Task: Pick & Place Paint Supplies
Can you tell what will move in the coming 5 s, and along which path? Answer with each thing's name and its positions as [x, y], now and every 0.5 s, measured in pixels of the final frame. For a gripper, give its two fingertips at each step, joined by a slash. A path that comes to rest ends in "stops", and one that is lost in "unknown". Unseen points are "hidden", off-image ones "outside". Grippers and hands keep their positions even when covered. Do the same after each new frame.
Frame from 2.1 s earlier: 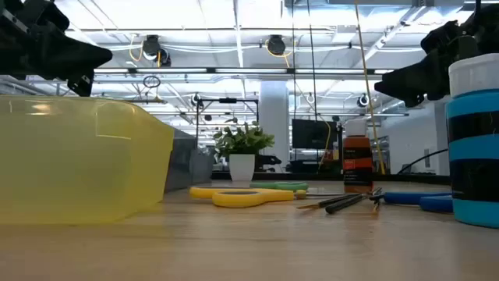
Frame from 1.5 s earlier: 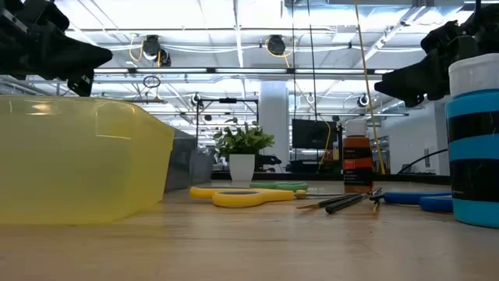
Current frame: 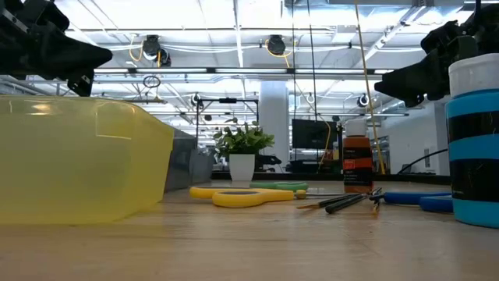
robot's right gripper: [384, 98]/[377, 104] [383, 98]/[377, 104] [384, 98]/[377, 104] [384, 98]/[377, 104] [382, 79]/[375, 91] [388, 51]/[377, 71] [383, 36]/[366, 55] [376, 151]/[381, 152] [368, 174]/[374, 174] [351, 172]/[357, 170] [338, 140]/[341, 141]

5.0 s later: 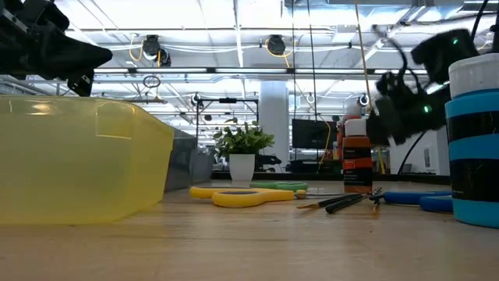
red paint bottle: [348, 131] [320, 89] [292, 89] [279, 96] [277, 93] [279, 96] [280, 98] [269, 91] [220, 69] hidden hidden
robot's left gripper: [111, 55]/[109, 54] [110, 14]/[108, 11] [135, 44]/[135, 43] [213, 49]/[213, 47] [270, 69]/[275, 58] [282, 71]/[289, 61] [283, 75]/[288, 67] [287, 76]/[291, 70] [226, 44]/[230, 40] [173, 115]/[179, 114] [175, 144]/[182, 143]
robot's right gripper: [338, 140]/[341, 141] [299, 89]/[301, 94] [285, 99]/[288, 101] [269, 107]/[270, 109] [268, 104]/[269, 105] [271, 106]/[271, 107] [271, 105]/[271, 107] [270, 104]/[270, 106] [273, 77]/[275, 85] [279, 57]/[281, 66] [278, 61]/[279, 70]

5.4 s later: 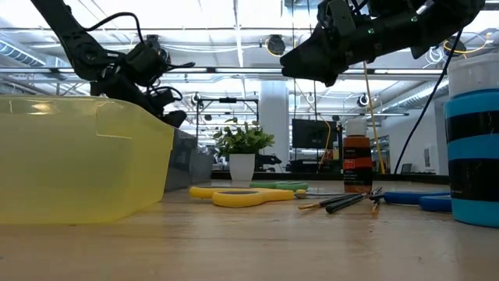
orange-brown paint bottle: [357, 158] [357, 158] [357, 158] [357, 158] [357, 158] [349, 157] [333, 139] [308, 114] [297, 109] [298, 112] [299, 116]
robot's left gripper: [171, 147]/[182, 147] [168, 116]/[187, 112] [164, 118]/[182, 110] [170, 113]/[186, 105] [170, 113]/[187, 103] [170, 113]/[187, 103] [169, 117]/[187, 104] [196, 87]/[206, 62] [273, 66]/[283, 40] [292, 93]/[309, 80] [297, 94]/[309, 82]
robot's right gripper: [278, 62]/[280, 71] [294, 58]/[294, 68] [303, 71]/[301, 80] [377, 133]/[374, 138] [376, 169]/[367, 172] [346, 177]/[339, 176] [335, 166]/[332, 165] [299, 120]/[299, 121] [297, 129]/[297, 130] stops

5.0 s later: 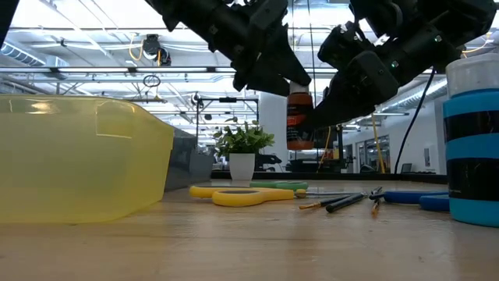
orange-brown paint bottle: [299, 116] [279, 91] [256, 78] [227, 107] [203, 136] [202, 153] [201, 159] stops
green-handled scissors: [285, 187] [285, 187] [285, 187] [285, 187] [285, 187] [285, 187] [285, 187] [285, 187] [283, 185] [337, 187] [375, 189]
black paintbrush with orange tip: [377, 203] [377, 203] [377, 203] [377, 203] [377, 203] [377, 203] [377, 203] [377, 203] [377, 203] [365, 203] [357, 204]
robot's left gripper: [297, 94]/[309, 82] [301, 88]/[306, 81] [247, 41]/[251, 35] [196, 79]/[202, 76] [203, 118]/[210, 117] [201, 133]/[209, 132] [198, 141]/[210, 142] [204, 105]/[217, 101] [215, 92]/[227, 83] [218, 92]/[230, 82] [219, 94]/[230, 83]
robot's right gripper: [298, 129]/[297, 130] [297, 127]/[296, 129] [307, 124]/[306, 126] [298, 96]/[298, 101] [298, 96]/[297, 101] [298, 97]/[298, 102] [298, 97]/[298, 102] [288, 110]/[288, 115] [282, 180]/[284, 178] [320, 180]/[322, 180] [361, 160]/[361, 160]

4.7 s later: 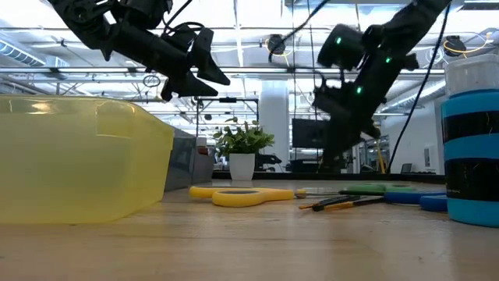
green-handled scissors: [374, 189] [375, 189] [362, 187] [359, 187] [359, 186] [359, 185] [359, 185] [358, 185] [354, 185] [348, 186] [344, 185]
robot's left gripper: [219, 92]/[231, 82] [219, 94]/[230, 83] [219, 93]/[231, 83] [219, 96]/[230, 85] [221, 94]/[232, 83] [249, 49]/[255, 31] [320, 117]/[331, 121] [338, 164]/[352, 168] [338, 177]/[352, 182] [327, 187]/[331, 189] [325, 187]/[326, 187]
robot's right gripper: [322, 159]/[323, 160] [416, 188]/[416, 188] [360, 182]/[360, 182] [369, 167]/[369, 167] [403, 192]/[403, 192] [403, 194]/[403, 194] [402, 194]/[402, 194] [401, 193]/[401, 193] [399, 193]/[399, 193] [397, 192]/[397, 192] [393, 190]/[393, 190]

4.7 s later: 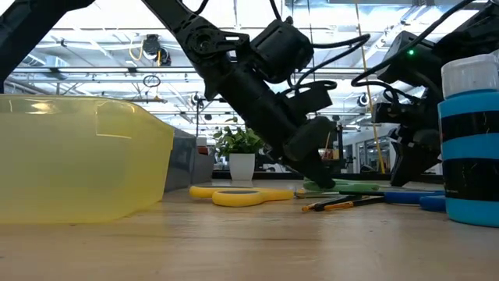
green-handled scissors: [345, 187] [344, 184] [334, 183] [332, 184] [331, 184] [285, 116] [136, 96] hidden hidden hidden hidden
grey plastic bin: [148, 158] [148, 158] [148, 158] [148, 158] [148, 158] [148, 158] [148, 158] [148, 158] [149, 158] [156, 157] [162, 156]
robot's left gripper: [327, 187]/[328, 187] [325, 176]/[328, 177] [329, 164]/[331, 164] [316, 187]/[323, 191] [312, 200]/[313, 201] [277, 118]/[278, 118] [144, 99]/[146, 98] [122, 132]/[124, 131] [104, 133]/[106, 132] [113, 133]/[116, 131] [126, 128]/[134, 123]
robot's right gripper: [393, 190]/[393, 190] [395, 191]/[395, 191] [399, 203]/[399, 203] [394, 202]/[394, 202] [391, 201]/[391, 201] [371, 158]/[371, 158] [366, 137]/[366, 137] stops

